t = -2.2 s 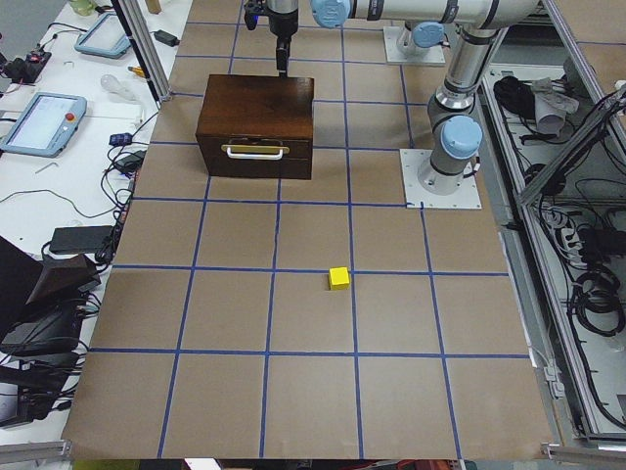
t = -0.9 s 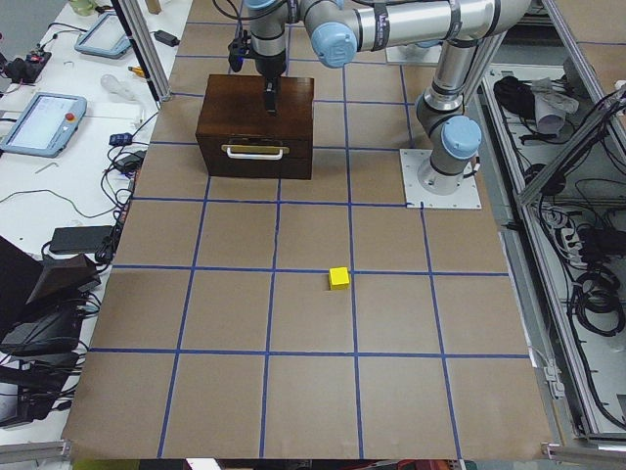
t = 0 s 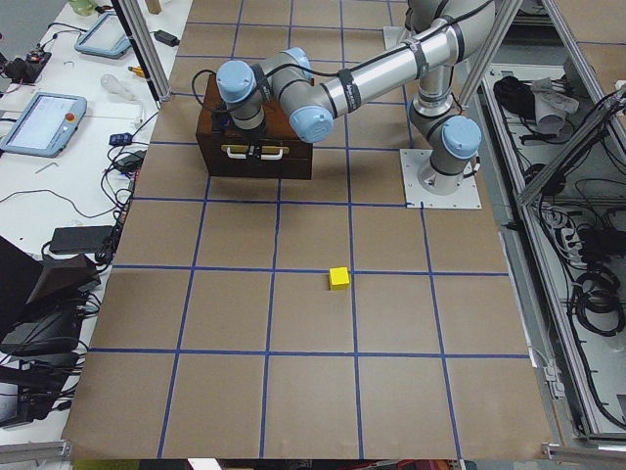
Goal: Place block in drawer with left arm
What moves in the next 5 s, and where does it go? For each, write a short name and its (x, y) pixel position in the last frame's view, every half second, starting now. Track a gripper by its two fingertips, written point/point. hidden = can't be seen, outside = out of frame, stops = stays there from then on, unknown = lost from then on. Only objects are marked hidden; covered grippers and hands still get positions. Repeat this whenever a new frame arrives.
robot's left gripper: (260, 165)/(264, 138) (262, 173)/(264, 146) (261, 177)/(264, 150) (261, 182)/(262, 156) (260, 182)/(261, 155) (259, 181)/(261, 154) (259, 183)/(260, 156) (258, 184)/(260, 157) (258, 188)/(260, 162) (257, 191)/(260, 164) (258, 196)/(260, 169)

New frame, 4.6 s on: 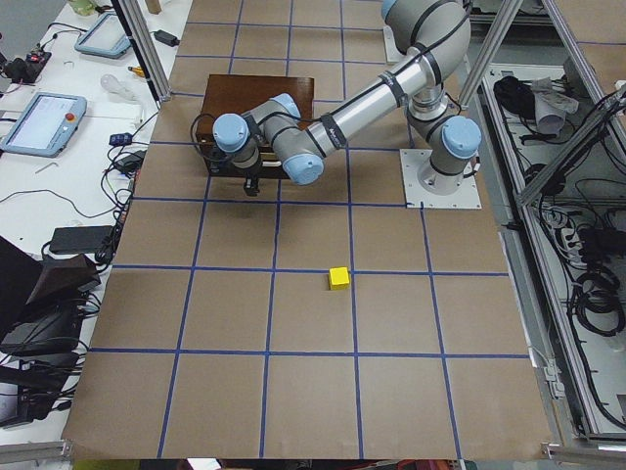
wooden drawer with white handle: (255, 150) (255, 154) (254, 158) (254, 162) stops
robot's left gripper: (257, 192)/(260, 165) (258, 198)/(260, 171) (260, 206)/(262, 179) (261, 211)/(263, 183) (263, 216)/(264, 188) (262, 216)/(263, 187) (269, 213)/(272, 184) (296, 233)/(309, 205) (322, 267)/(344, 245) (325, 285)/(352, 274) (323, 281)/(352, 276)

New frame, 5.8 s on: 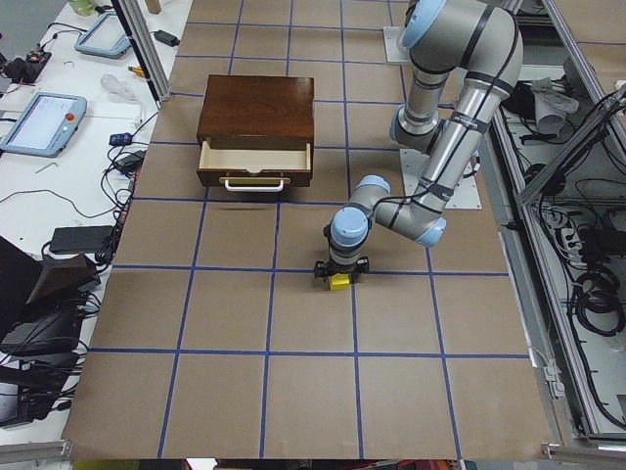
yellow block: (338, 278) (339, 278) (339, 279) (339, 278) (328, 259) (303, 209) (279, 159) (266, 153) (257, 151) (258, 154) (260, 157)
robot's left gripper: (325, 279)/(354, 277) (327, 280)/(349, 279) (330, 280)/(346, 279) (330, 280)/(347, 279) (316, 259)/(335, 259) (287, 198)/(307, 198) (269, 156)/(288, 157) (259, 151)/(277, 152) (250, 152)/(267, 154) (250, 156)/(266, 157) (253, 159)/(270, 159)

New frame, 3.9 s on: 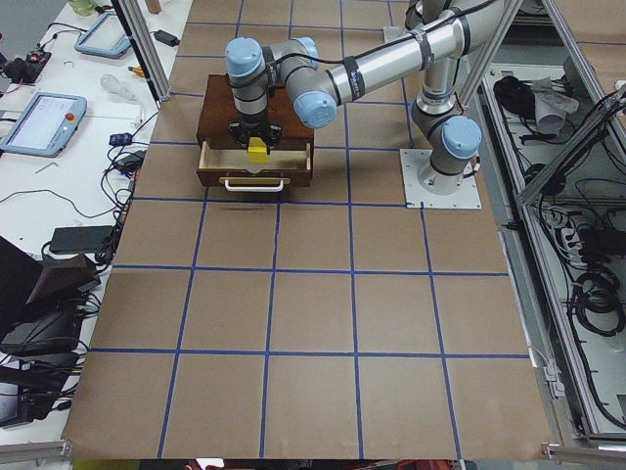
yellow block: (257, 150) (258, 153) (259, 156) (260, 159) stops
robot's left gripper: (251, 152)/(268, 153) (249, 155)/(266, 156) (252, 158)/(269, 159) (255, 161)/(271, 161) (250, 158)/(275, 158) (251, 130)/(277, 126) (255, 99)/(281, 88) (264, 85)/(285, 70) (269, 82)/(282, 64) (276, 75)/(281, 57) (289, 69)/(290, 50)

